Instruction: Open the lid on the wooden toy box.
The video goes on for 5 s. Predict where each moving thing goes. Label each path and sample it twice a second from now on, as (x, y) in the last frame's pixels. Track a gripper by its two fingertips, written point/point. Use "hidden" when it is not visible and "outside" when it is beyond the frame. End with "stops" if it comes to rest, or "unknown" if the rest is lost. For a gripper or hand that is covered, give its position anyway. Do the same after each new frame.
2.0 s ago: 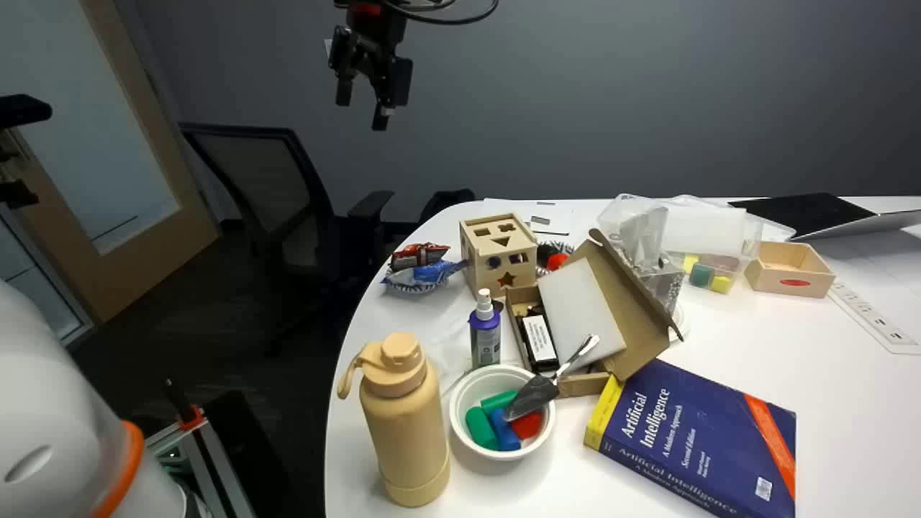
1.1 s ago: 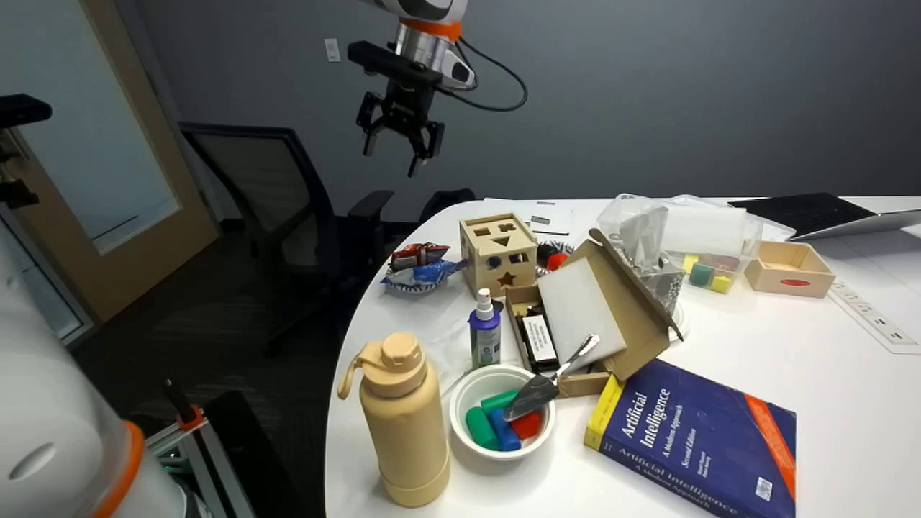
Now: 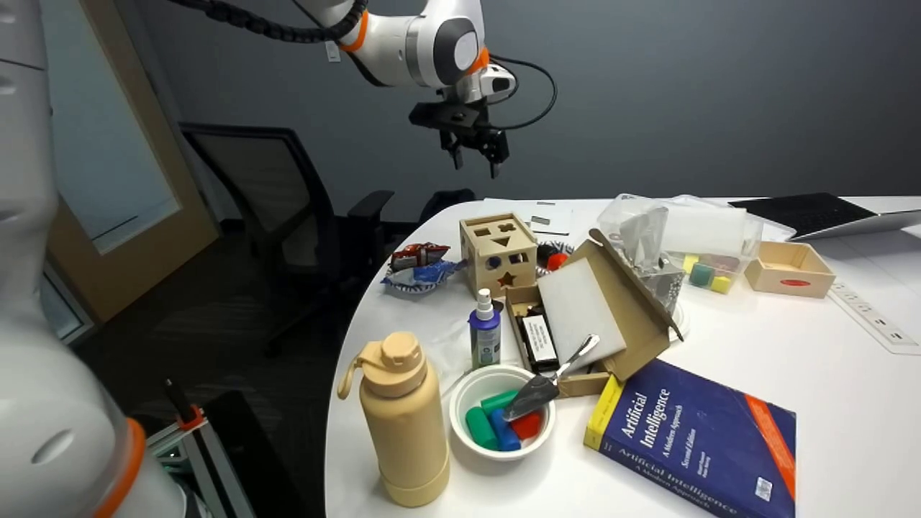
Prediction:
gripper: (495, 177)/(462, 169) (496, 204)/(467, 201) (489, 228)/(461, 224) (495, 225)/(468, 220) (501, 229)/(475, 224) (506, 228)/(480, 224) (510, 231)/(484, 228) (512, 234)/(487, 231) (515, 237)/(489, 234) stops

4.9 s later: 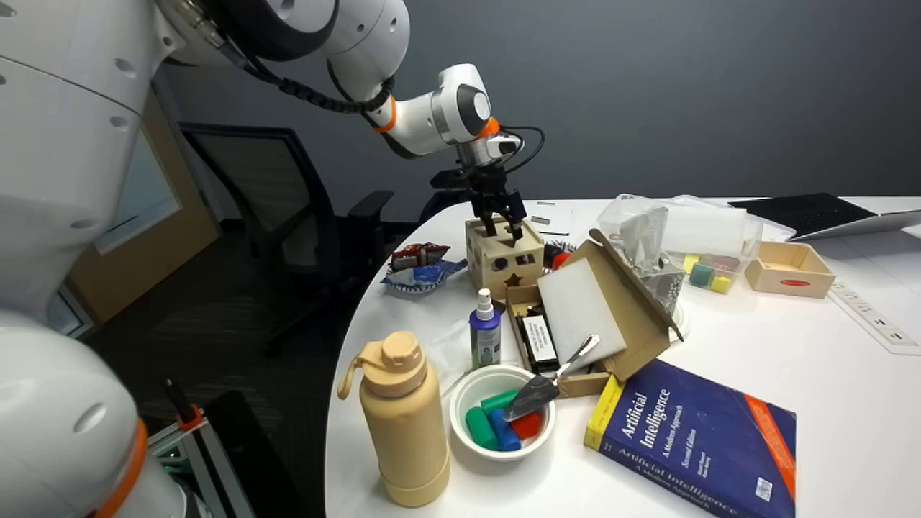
wooden lid with shape holes: (504, 237) (509, 239) (516, 241) (523, 243) (527, 246) (527, 246) (524, 245) (522, 245) (526, 246) (530, 248) (534, 249)
wooden shape sorter box: (504, 259) (508, 259) (512, 260) (515, 260) (517, 260) stops
gripper: (520, 238)/(495, 235) (524, 240)/(501, 237) (530, 242)/(507, 240) (534, 246)/(513, 242) (543, 248)/(523, 244) (542, 251)/(522, 247) (533, 246)/(513, 242) (525, 246)/(506, 242) (524, 248)/(504, 243) (530, 251)/(511, 245) (537, 255)/(518, 249)

